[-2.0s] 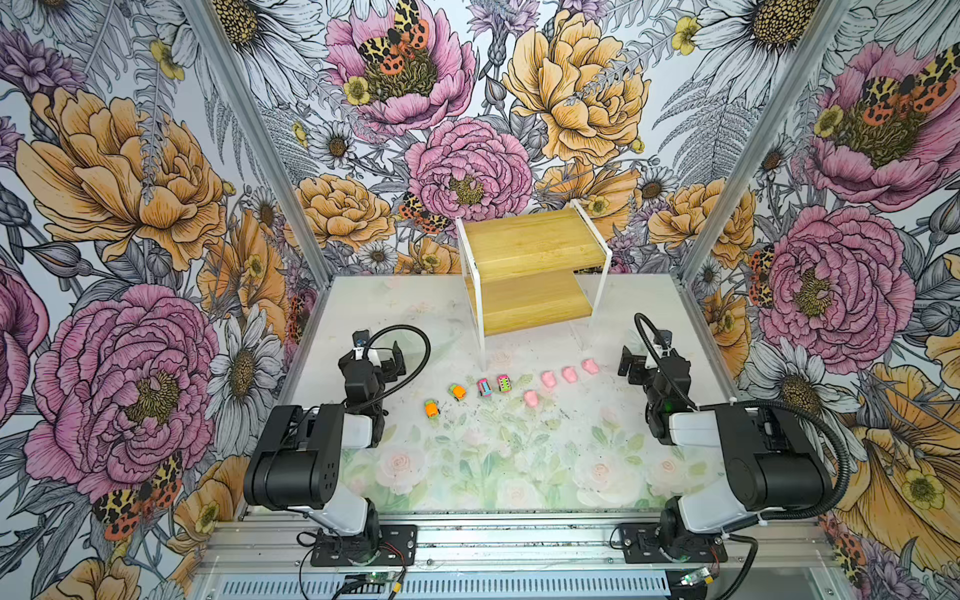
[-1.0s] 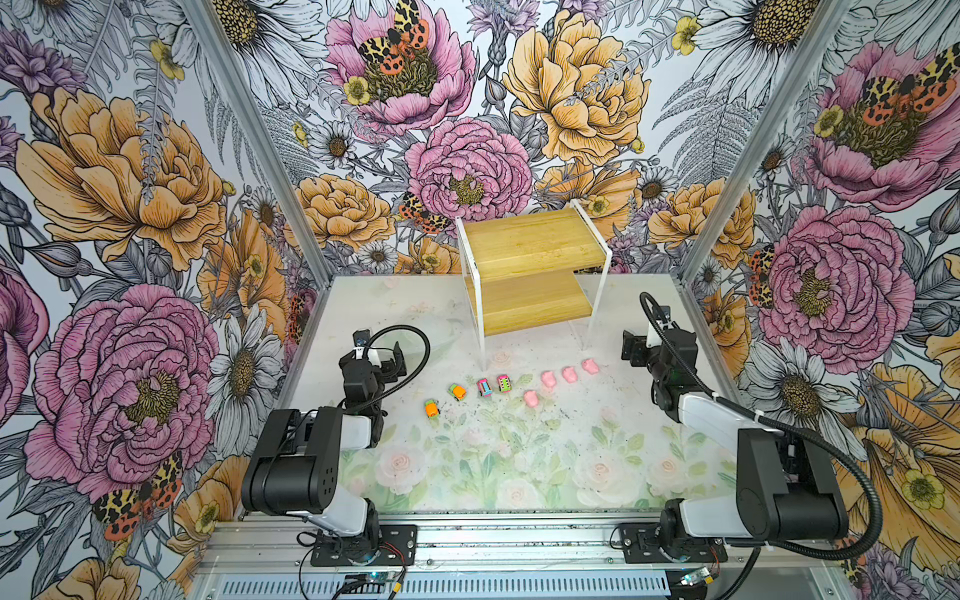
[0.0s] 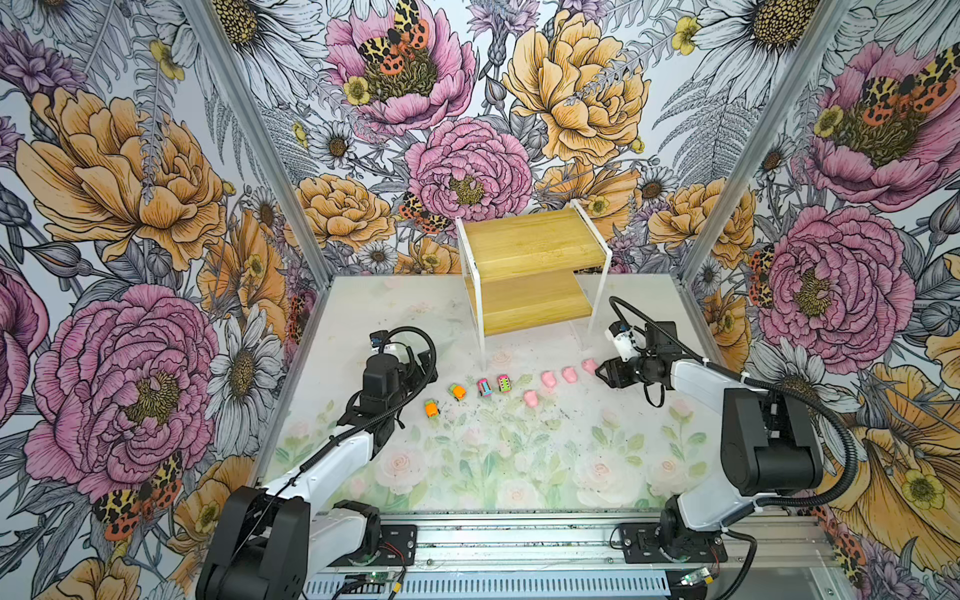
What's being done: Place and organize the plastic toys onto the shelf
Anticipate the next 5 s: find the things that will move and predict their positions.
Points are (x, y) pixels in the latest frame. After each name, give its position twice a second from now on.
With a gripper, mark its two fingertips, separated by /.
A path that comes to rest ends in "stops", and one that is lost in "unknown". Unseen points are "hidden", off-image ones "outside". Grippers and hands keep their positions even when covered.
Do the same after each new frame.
pink toy pig: (590, 366) (590, 366) (590, 366) (590, 366) (590, 366) (590, 366) (588, 352) (576, 336) (579, 314) (577, 303) (574, 303)
robot's right gripper: (596, 372)/(613, 367) (587, 369)/(601, 364) (584, 369)/(597, 364) (583, 369)/(595, 364) (583, 372)/(591, 369) (584, 372)/(590, 369) (585, 362)/(591, 359) (573, 342)/(579, 339) (575, 319)/(582, 317) (573, 308)/(581, 307) (570, 308)/(579, 307)

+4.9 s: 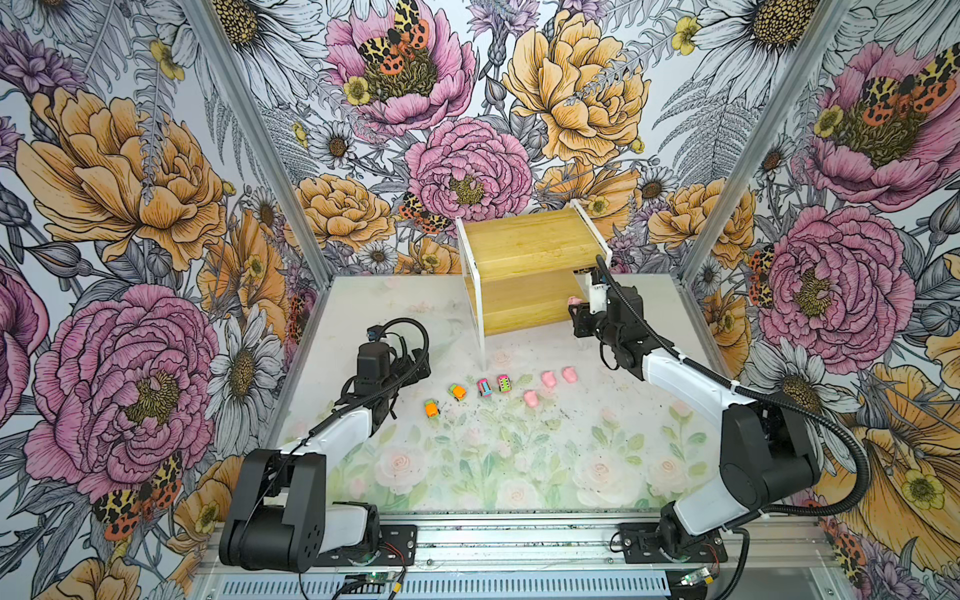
robot's left gripper: (394, 364)/(427, 353) (394, 364)/(426, 353) (393, 364)/(426, 353) (394, 364)/(426, 353) (394, 364)/(426, 353) (394, 365)/(426, 354) (395, 365)/(427, 354) (397, 365)/(429, 355) (417, 373)/(446, 367) stops
robot's right gripper: (571, 307)/(580, 306) (571, 307)/(580, 307) (566, 305)/(576, 305) (563, 304)/(576, 305) (563, 305)/(580, 306) (563, 319)/(585, 318) (567, 359)/(587, 356) (566, 376)/(585, 376) (564, 379)/(582, 379) (561, 371)/(578, 371) (562, 372)/(576, 372)

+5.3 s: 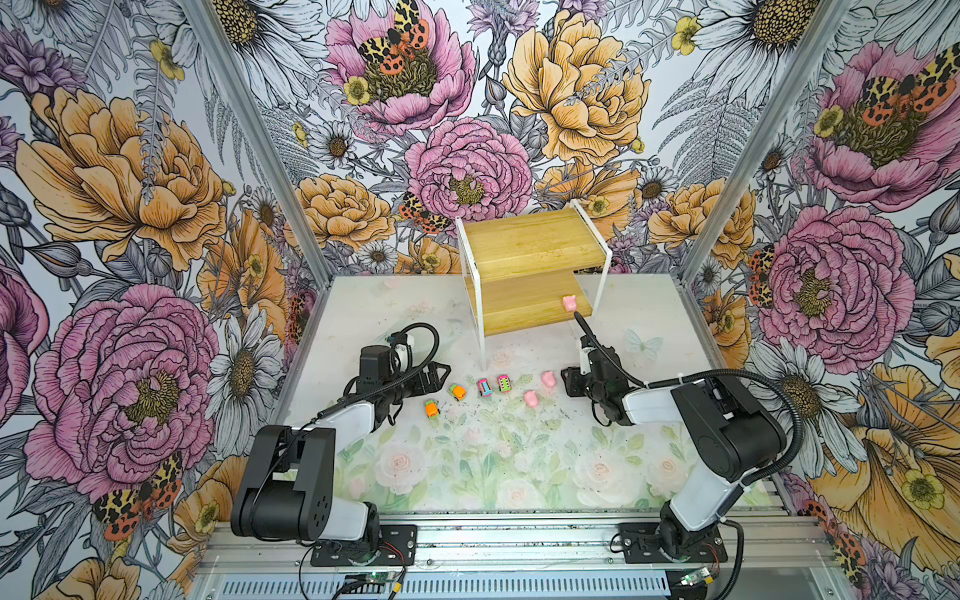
pink toy pig: (569, 374) (569, 371) (567, 361) (554, 326) (546, 306) stops
robot's right gripper: (562, 373)/(575, 373) (563, 374)/(572, 374) (562, 365)/(570, 365) (548, 322)/(556, 321) (539, 305)/(548, 304) (541, 303)/(550, 304) (540, 305)/(550, 305) (539, 306)/(549, 306) (535, 307)/(551, 307) (540, 329)/(559, 328) (551, 388)/(569, 384)

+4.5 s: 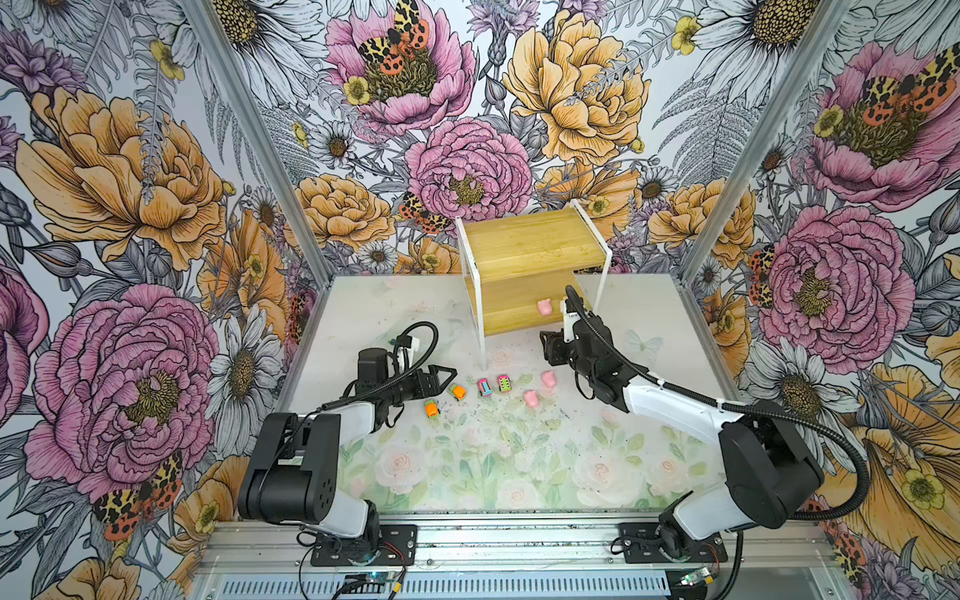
pink toy pig: (549, 379) (549, 379) (549, 379) (549, 379) (548, 379) (546, 378) (546, 356) (530, 326) (522, 310) stops
robot's right gripper: (541, 334)/(560, 332) (550, 388)/(568, 384) (544, 389)/(561, 385) (541, 387)/(558, 383) (540, 384)/(554, 381) (541, 382)/(551, 379) (540, 362)/(549, 359) (524, 316)/(535, 315) (517, 316)/(527, 315) stops

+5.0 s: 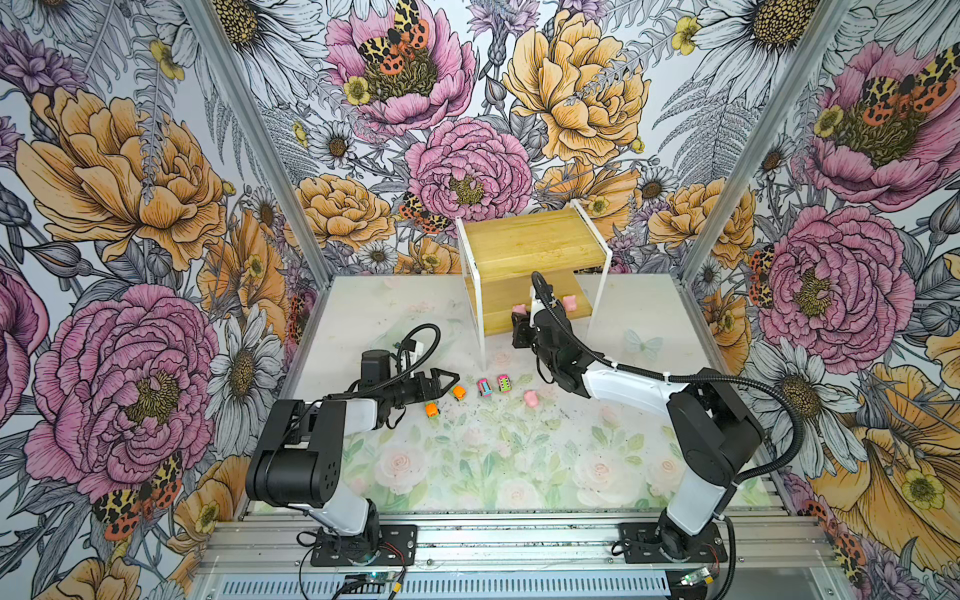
pink toy pig: (531, 399) (531, 399) (531, 399) (531, 399) (531, 399) (530, 398) (527, 397) (517, 371) (505, 336) (495, 318) (494, 318)
robot's right gripper: (513, 315)/(525, 315) (512, 314)/(526, 314) (512, 321)/(530, 321) (525, 375)/(542, 369) (527, 409)/(544, 402) (521, 403)/(534, 398) (522, 403)/(532, 399) (519, 388)/(529, 384) (497, 332)/(509, 328) (488, 321)/(500, 318) (488, 322)/(501, 319)

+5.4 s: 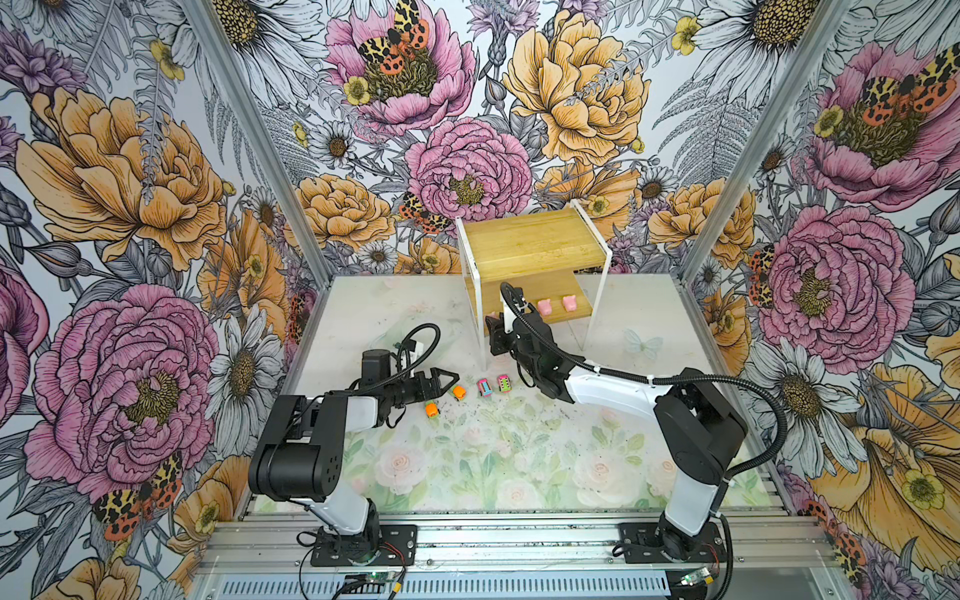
robot's right gripper: (486, 318)/(499, 316) (487, 320)/(499, 317) (490, 322)/(502, 318) (489, 322)/(501, 318) (487, 323)/(503, 318) (507, 354)/(525, 346) (523, 406)/(538, 398) (507, 397)/(524, 390) (497, 386)/(514, 379) stops

